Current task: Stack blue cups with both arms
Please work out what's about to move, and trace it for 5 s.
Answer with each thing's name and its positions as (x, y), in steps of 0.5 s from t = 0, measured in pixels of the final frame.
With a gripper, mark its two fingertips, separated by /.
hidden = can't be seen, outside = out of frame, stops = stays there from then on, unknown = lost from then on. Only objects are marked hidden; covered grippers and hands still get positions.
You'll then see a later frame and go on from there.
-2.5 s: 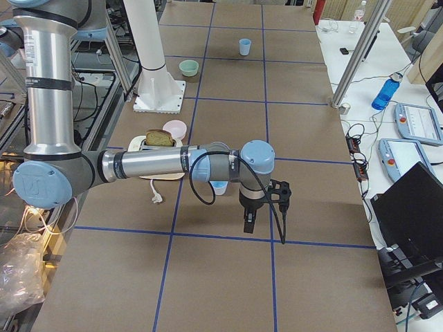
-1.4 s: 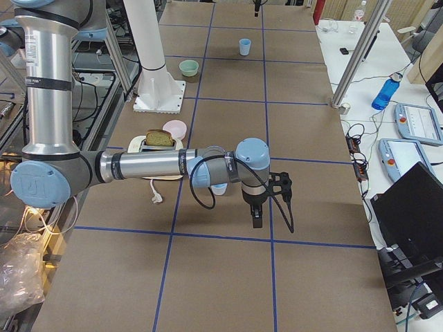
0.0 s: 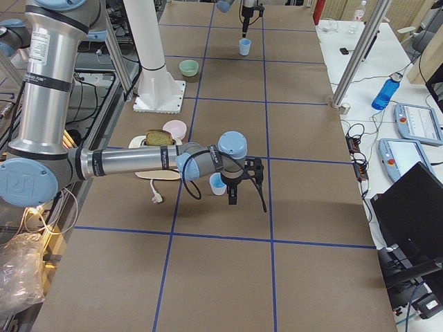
light blue cup: (244, 47) (244, 47) (244, 47) (244, 48) (249, 49) (253, 54) (250, 66) (249, 74) (248, 77) (247, 81) (246, 83)
robot's left gripper: (245, 31)/(243, 36) (244, 35)/(243, 39) (243, 38)/(242, 41) (243, 41)/(243, 41) (248, 43)/(248, 43) (251, 48)/(251, 48) (248, 61)/(248, 61) (247, 69)/(247, 69) (246, 73)/(246, 73) stops
robot's right gripper: (231, 180)/(232, 201) (230, 179)/(232, 200) (229, 179)/(231, 200) (229, 179)/(231, 199) (228, 178)/(230, 199) (227, 179)/(228, 198) (225, 178)/(227, 196) (223, 177)/(226, 195) (220, 180)/(223, 196) (220, 182)/(222, 195) (221, 187)/(221, 192)

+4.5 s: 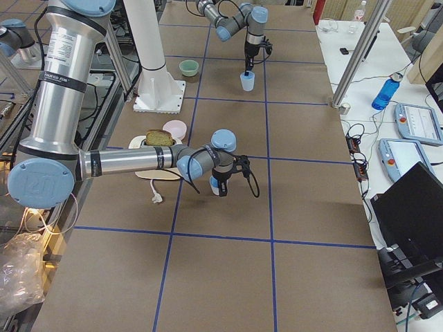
light blue cup: (247, 81) (246, 83) (245, 86) (245, 88) (245, 90) hidden hidden hidden hidden hidden hidden
light blue cup: (218, 184) (219, 184) (220, 185) (221, 182) (224, 177) (229, 165) (236, 147) (242, 129) (248, 111) (250, 98) (252, 86)
robot's left gripper: (246, 74)/(246, 74) (245, 75)/(245, 76) (244, 78)/(244, 78) (243, 81)/(243, 81) (243, 82)/(243, 82) (244, 83)/(244, 84) (244, 83)/(244, 84) (244, 81)/(245, 83) (248, 73)/(248, 75) (252, 62)/(252, 64) (257, 51)/(255, 54)
robot's right gripper: (220, 181)/(222, 195) (221, 187)/(221, 193) (221, 189)/(221, 191) (223, 188)/(223, 189) (225, 183)/(225, 184) (232, 171)/(232, 172) (240, 151)/(240, 152) (246, 132)/(246, 133) (250, 114)/(250, 115) (251, 97)/(251, 98) (250, 86)/(250, 87)

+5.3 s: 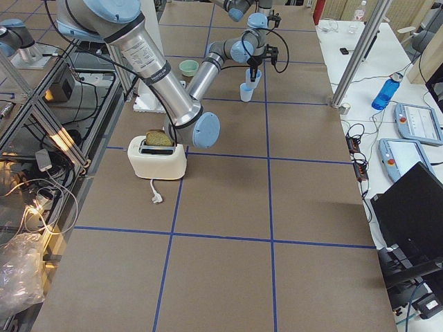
light blue cup: (253, 78) (252, 78) (251, 78) (249, 82) (248, 86) (247, 89) stops
robot's left gripper: (259, 44)/(257, 49) (260, 40)/(258, 45) (260, 40)/(257, 45) (260, 40)/(257, 45) (260, 40)/(257, 45) (260, 40)/(257, 45) (260, 39)/(258, 44) (264, 32)/(262, 37) (269, 19)/(266, 25) (269, 5)/(267, 11) outside/(265, 2)
robot's right gripper: (252, 81)/(252, 82) (252, 79)/(252, 80) (251, 80)/(251, 81) (250, 81)/(249, 82) (248, 82)/(248, 82) (248, 81)/(248, 85) (251, 76)/(251, 89) (269, 88)/(269, 102) (281, 115)/(283, 129) (280, 141)/(281, 158) (269, 176)/(272, 196)

